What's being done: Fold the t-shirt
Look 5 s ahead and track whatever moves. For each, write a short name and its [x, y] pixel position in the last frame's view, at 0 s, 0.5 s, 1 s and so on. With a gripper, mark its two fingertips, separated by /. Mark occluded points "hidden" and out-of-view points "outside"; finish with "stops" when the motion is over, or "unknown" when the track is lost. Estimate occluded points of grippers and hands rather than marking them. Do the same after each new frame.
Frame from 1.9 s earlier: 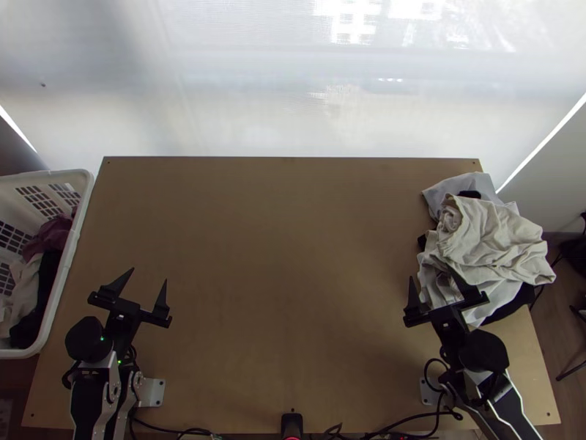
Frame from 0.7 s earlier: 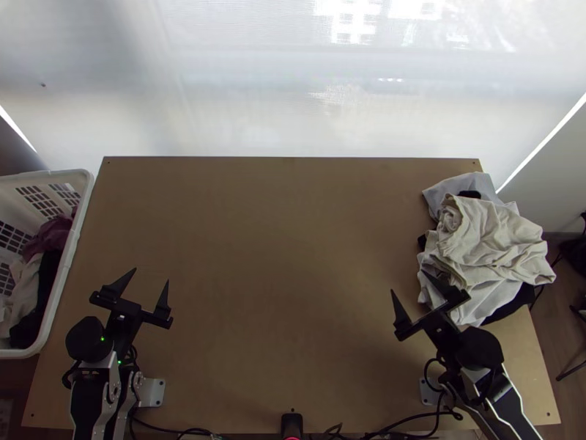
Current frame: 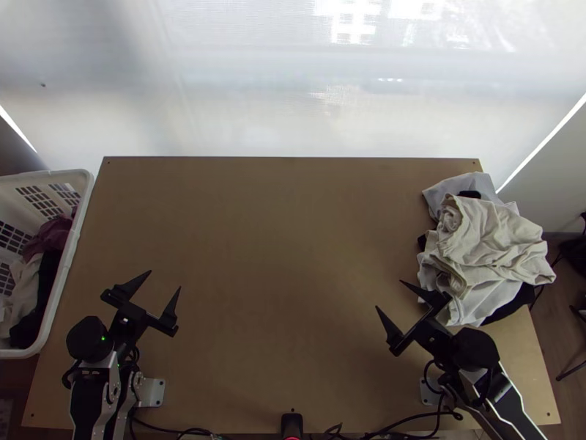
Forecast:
robot's left gripper: [156, 274]/[186, 292] [165, 276]/[193, 296] [142, 262]/[175, 274] [64, 254]/[101, 248] outside/[32, 247] outside/[9, 248] outside/[23, 243] [23, 245]/[48, 236] [42, 236]/[66, 229] [46, 231]/[70, 226] [43, 233]/[67, 230]
robot's right gripper: [373, 309]/[399, 280] [384, 299]/[412, 274] [396, 287]/[428, 266] [410, 245]/[447, 228] [410, 204]/[452, 189] [398, 180]/[443, 165] [393, 176]/[438, 160] [394, 177]/[439, 159] [396, 180]/[441, 161] stops

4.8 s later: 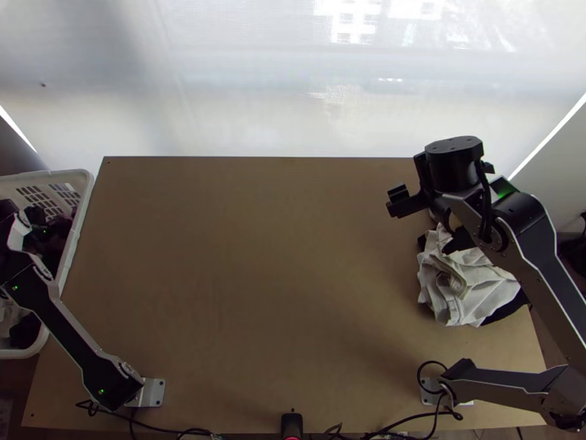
purple t-shirt: [50, 237] [48, 231] [46, 225] [44, 218] [109, 210] [231, 262] [262, 285] [266, 293] stops
robot's left gripper: [44, 233]/[69, 229] [46, 237]/[65, 235] [55, 241]/[55, 241] [27, 203]/[28, 202] [91, 178]/[91, 178] [228, 248]/[228, 248] [287, 260]/[303, 295] [206, 242]/[228, 270] [189, 253]/[214, 272] [173, 248]/[199, 264] [168, 247]/[195, 262]
robot's right gripper: [398, 183]/[442, 164] [398, 184]/[442, 164] [398, 184]/[442, 165] [393, 186]/[436, 166] [380, 199]/[420, 177] [395, 216]/[434, 196] [427, 241]/[468, 227] [400, 259]/[437, 245] [346, 287]/[375, 264] [307, 314]/[330, 288] [300, 326]/[321, 301]

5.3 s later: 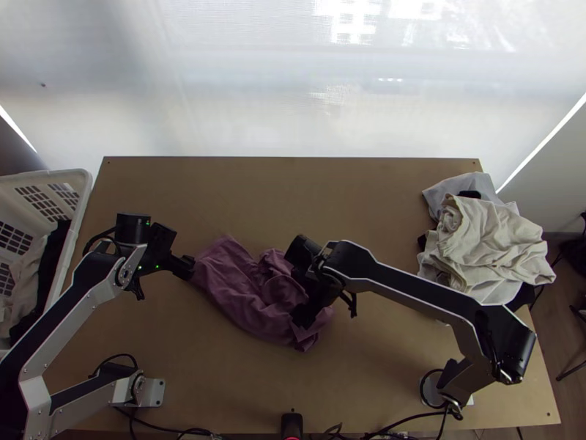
purple t-shirt: [266, 293] [266, 293] [266, 293] [267, 290] [276, 286] [285, 288] [286, 281] [288, 262] [290, 243] [285, 239] [269, 258]
robot's left gripper: [167, 246]/[194, 261] [165, 245]/[191, 261] [163, 247]/[189, 263] [163, 244]/[189, 261] [189, 240]/[212, 259] [228, 222]/[248, 240] [237, 234]/[254, 253] [247, 249]/[249, 252] [213, 211]/[213, 211] [119, 174]/[119, 174] [95, 211]/[95, 211]
robot's right gripper: [299, 322]/[321, 298] [297, 316]/[315, 296] [303, 311]/[313, 300] [311, 299]/[311, 299] [339, 273]/[340, 273] [350, 282]/[351, 282] [350, 283]/[351, 282] [350, 280]/[351, 280] [371, 251]/[371, 251] [408, 216]/[408, 216] [416, 240]/[416, 240]

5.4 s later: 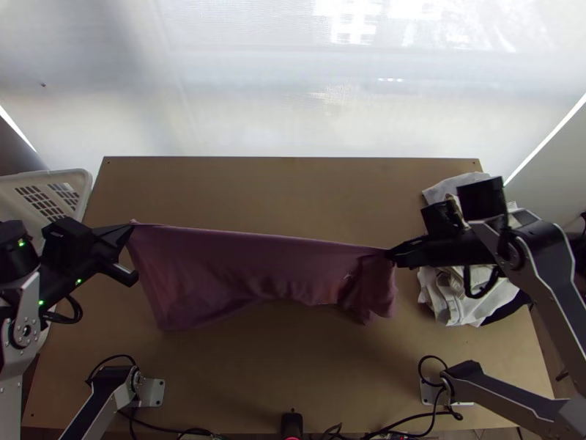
purple t-shirt: [256, 273] [262, 276] [264, 277] [262, 276] [261, 276] [260, 276] [259, 274] [258, 270] [257, 266] [269, 280] [289, 304]
robot's left gripper: [134, 226]/[134, 226] [170, 227]/[170, 227] [178, 231]/[178, 231] [168, 232]/[168, 232] [165, 234]/[165, 234] [161, 234]/[161, 234] [161, 235]/[161, 235] [160, 234]/[160, 234] [157, 230]/[157, 230] [144, 220]/[144, 220] [161, 284]/[161, 284]
robot's right gripper: [383, 255]/[384, 255] [336, 244]/[349, 240] [329, 272]/[354, 259] [331, 269]/[355, 255] [329, 257]/[352, 243] [328, 249]/[348, 236] [334, 253]/[355, 240] [334, 254]/[347, 244] [339, 244]/[339, 243] [365, 243]/[365, 243] [387, 325]/[391, 320]

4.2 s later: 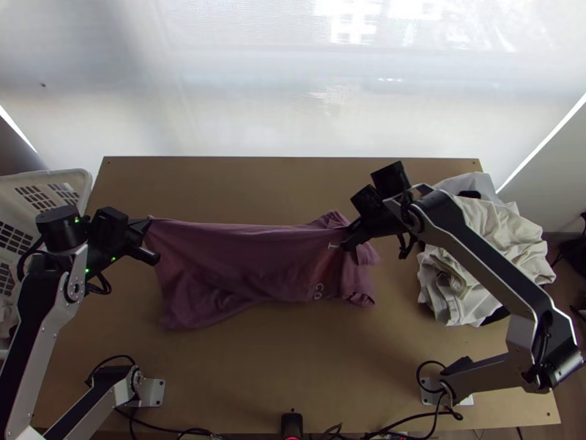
purple t-shirt: [256, 265] [277, 289] [293, 310] [293, 313] [292, 314] [292, 314] [290, 309] [281, 284] [273, 258] [268, 244] [278, 276]
robot's left gripper: [152, 223]/[152, 223] [148, 240]/[148, 240] [166, 301]/[166, 301] [170, 296]/[170, 296] [168, 286]/[168, 286] [167, 285]/[167, 285] [168, 284]/[168, 284] [164, 278]/[164, 278] [136, 224]/[136, 224] [90, 188]/[90, 188] [27, 216]/[27, 216]
robot's right gripper: [345, 231]/[345, 231] [378, 273]/[378, 273] [387, 350]/[399, 332] [357, 333]/[373, 313] [324, 352]/[335, 326] [319, 343]/[329, 323] [328, 336]/[329, 333] [338, 327]/[338, 327] [361, 251]/[361, 251] [425, 205]/[425, 205] [509, 213]/[510, 213]

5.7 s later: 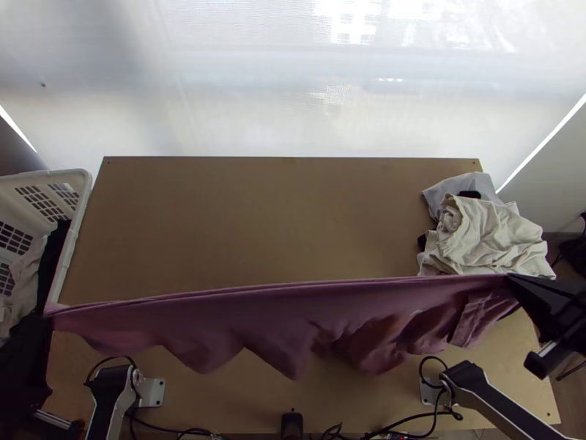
purple t-shirt: [293, 321] [297, 335] [292, 340] [284, 338] stops
robot's left gripper: [38, 305]/[38, 305] [153, 327]/[153, 327] [183, 336]/[183, 336] [157, 309]/[157, 309] [153, 296]/[153, 296] [178, 299]/[180, 302] [186, 299]/[200, 323] [186, 268]/[203, 294] [197, 275]/[208, 305] [212, 302]/[215, 325] [210, 287]/[210, 287]
robot's right gripper: [508, 271]/[509, 271] [409, 303]/[409, 303] [354, 333]/[354, 332] [343, 341]/[343, 341] [337, 337]/[337, 337] stops

